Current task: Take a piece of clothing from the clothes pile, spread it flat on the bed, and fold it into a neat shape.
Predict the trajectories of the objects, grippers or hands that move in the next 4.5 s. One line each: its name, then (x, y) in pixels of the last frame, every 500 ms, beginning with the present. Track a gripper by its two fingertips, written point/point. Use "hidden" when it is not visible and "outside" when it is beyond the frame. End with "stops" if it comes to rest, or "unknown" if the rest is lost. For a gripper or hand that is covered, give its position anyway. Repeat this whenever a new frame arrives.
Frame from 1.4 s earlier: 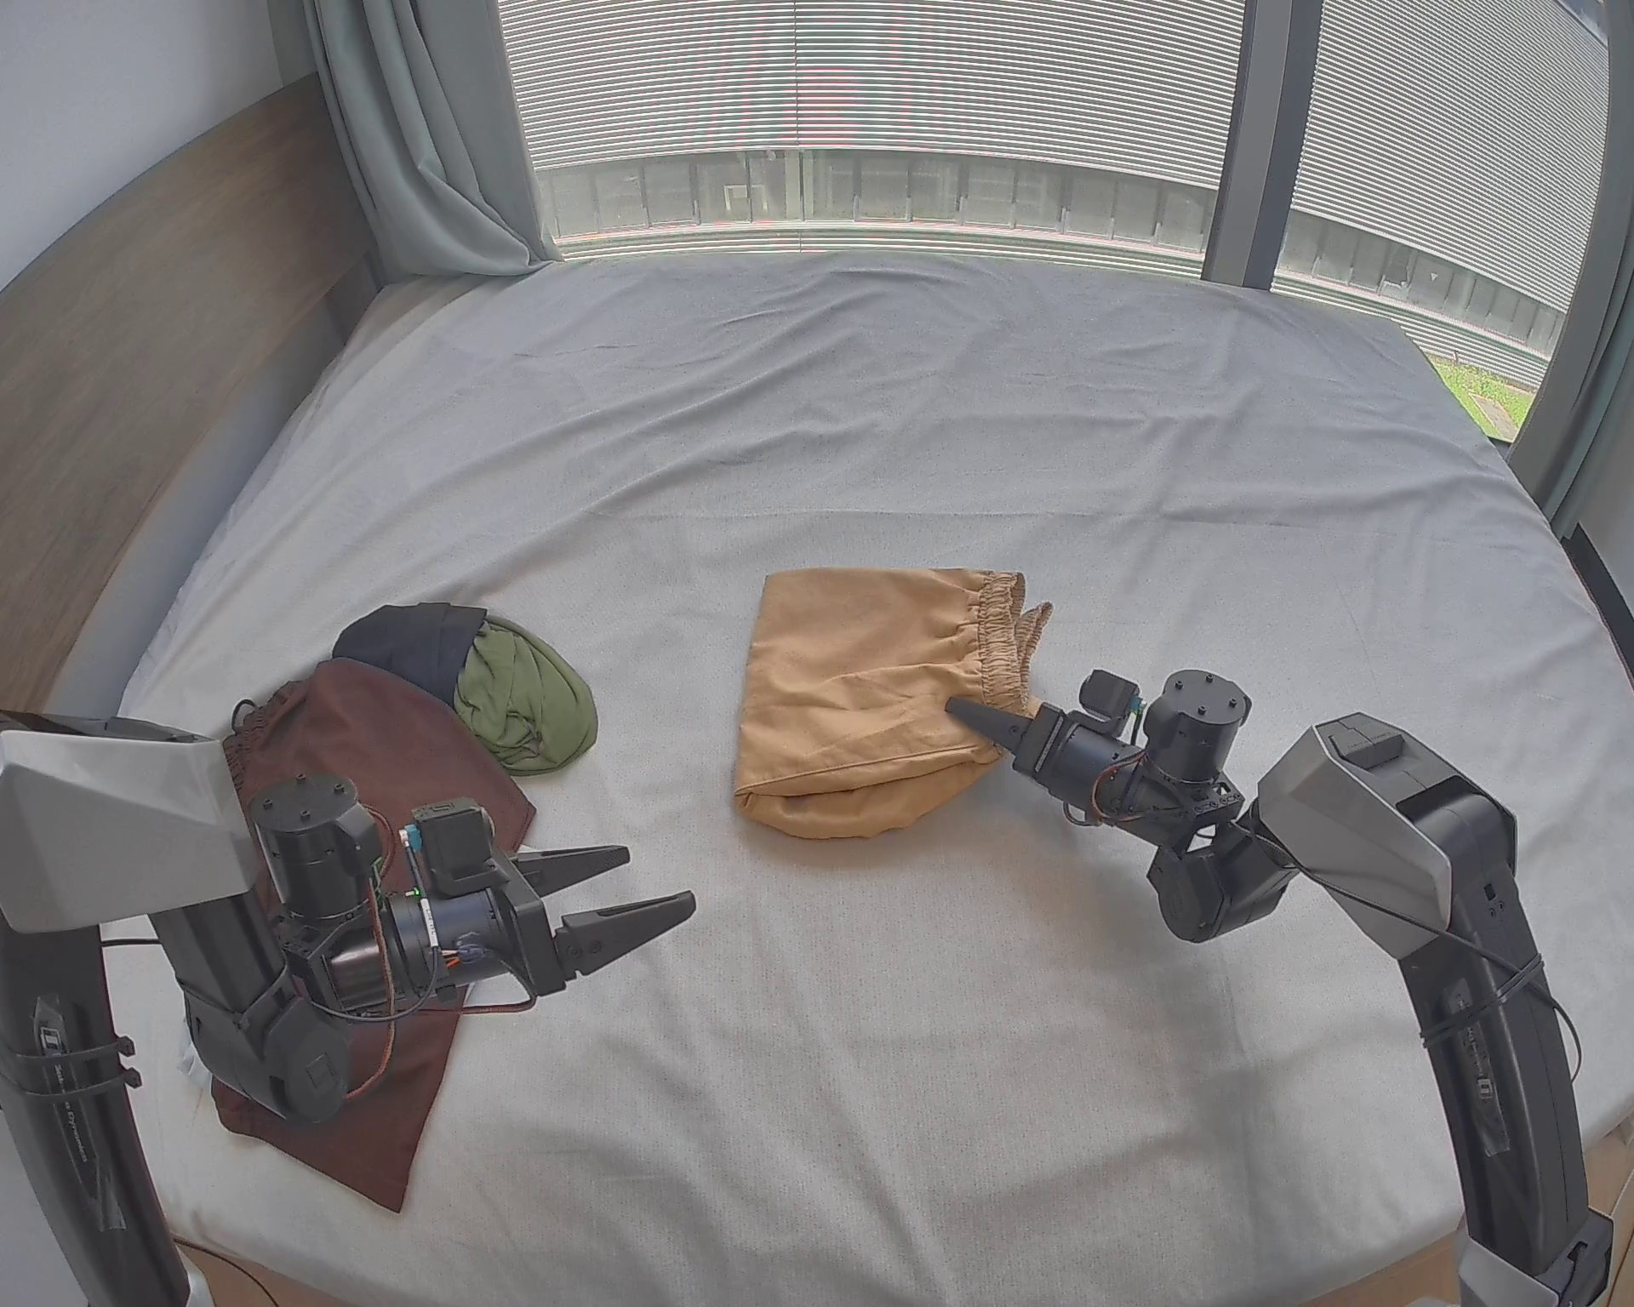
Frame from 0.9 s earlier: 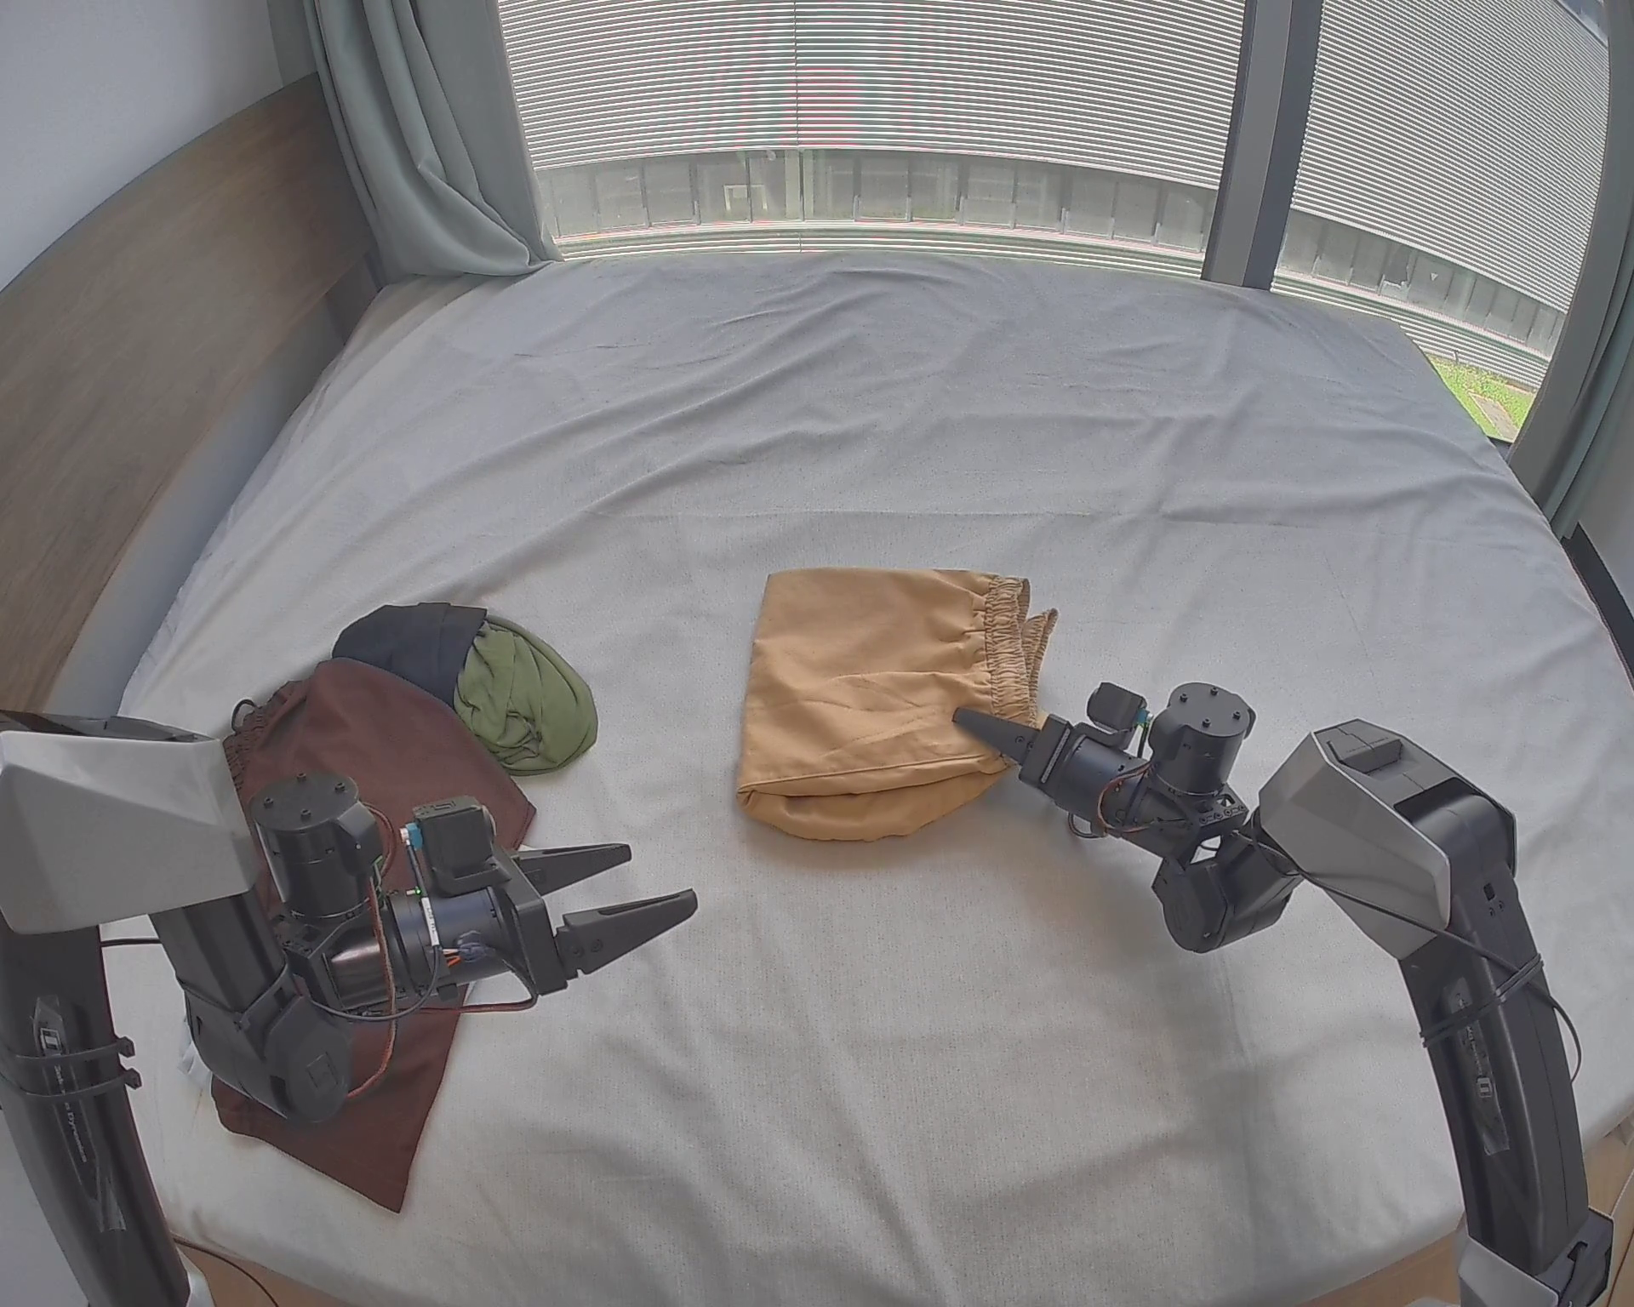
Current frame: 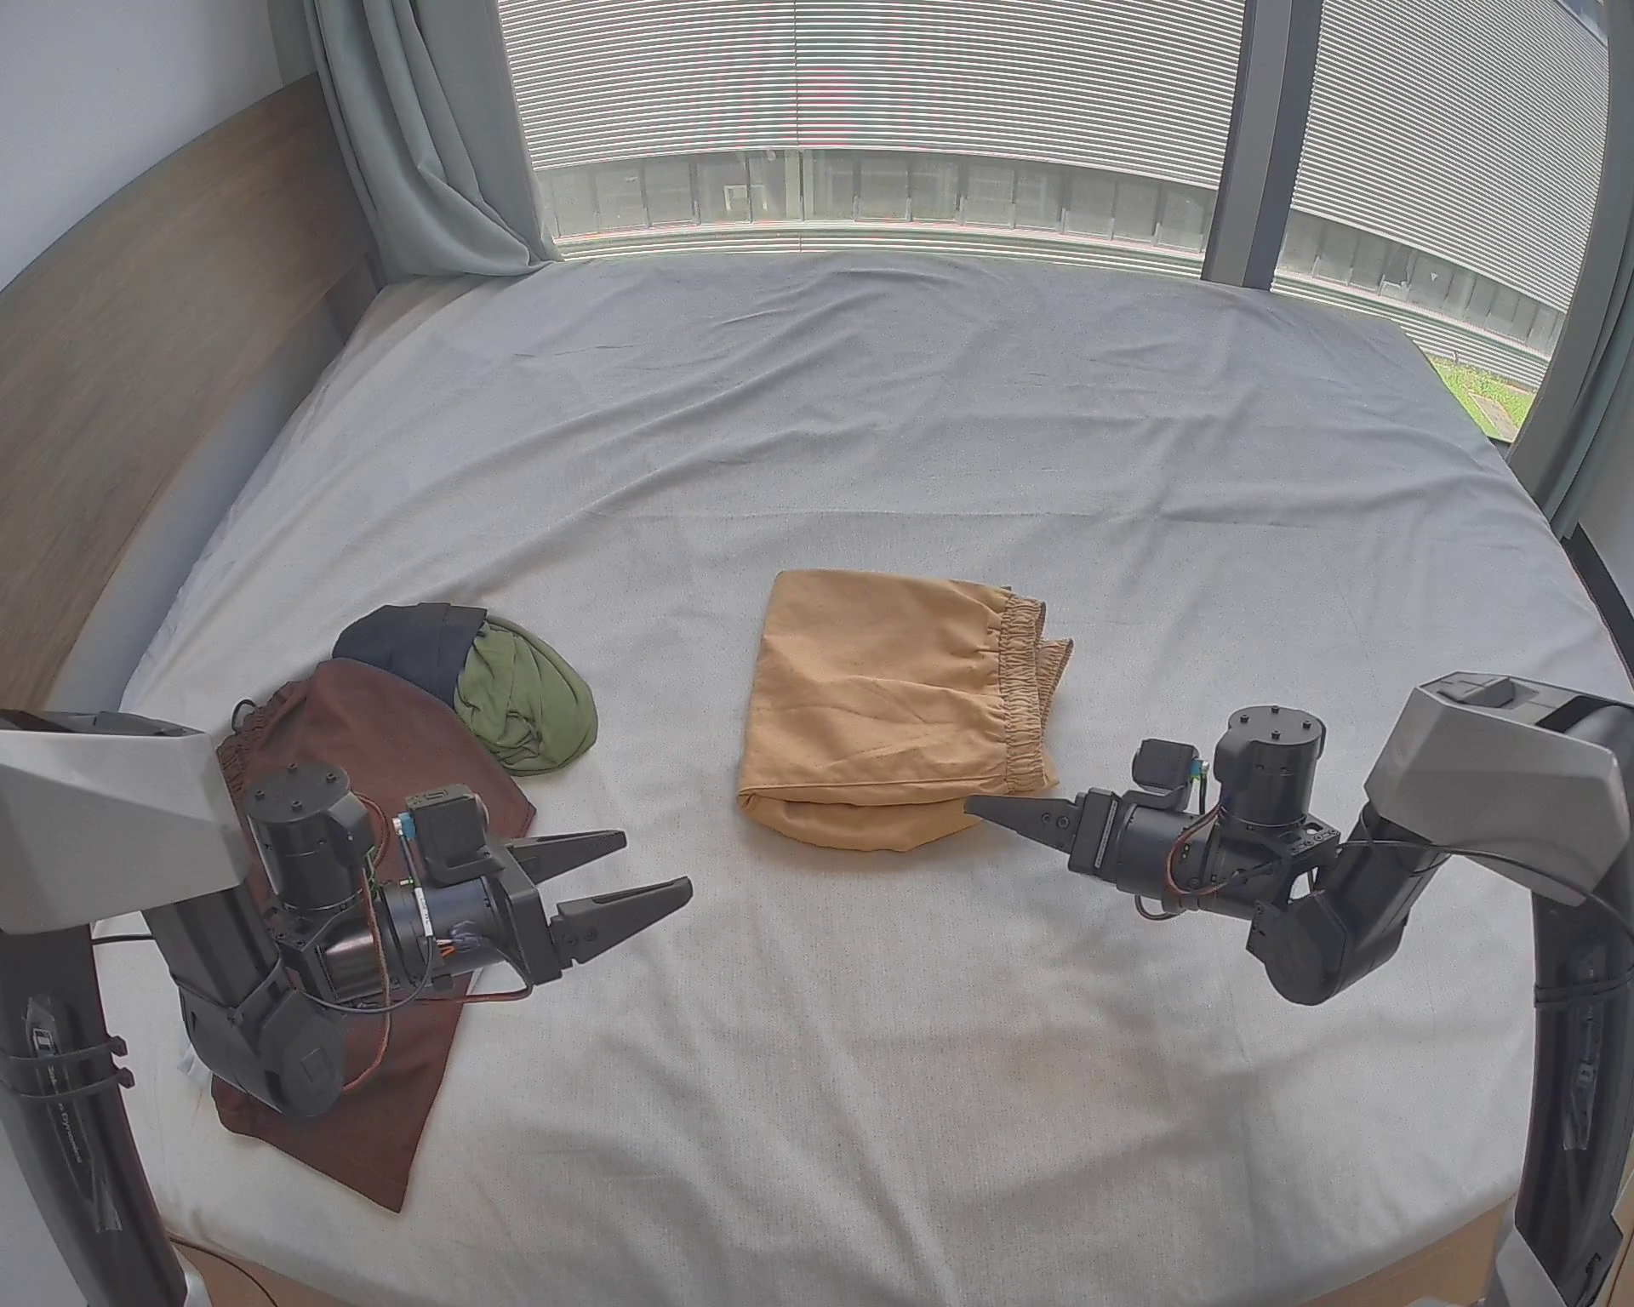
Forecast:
robot's left gripper: (624, 841)/(687, 891) (619, 828)/(683, 879) (621, 829)/(683, 880) (622, 832)/(685, 884) (621, 822)/(685, 881) (636, 814)/(701, 921) (638, 906)/(703, 1118) (492, 930)/(541, 1239) (267, 1000)/(331, 1267) (188, 1134)/(298, 1279)
robot's right gripper: (970, 799)/(1021, 821) (957, 630)/(1001, 658) (951, 618)/(995, 648) (948, 679)/(993, 704) (969, 625)/(1014, 652) (1077, 759)/(1133, 736) (1328, 771)/(1381, 692) (1524, 830)/(1557, 723) (1487, 1159)/(1544, 1024) (1544, 1082)/(1625, 1029)

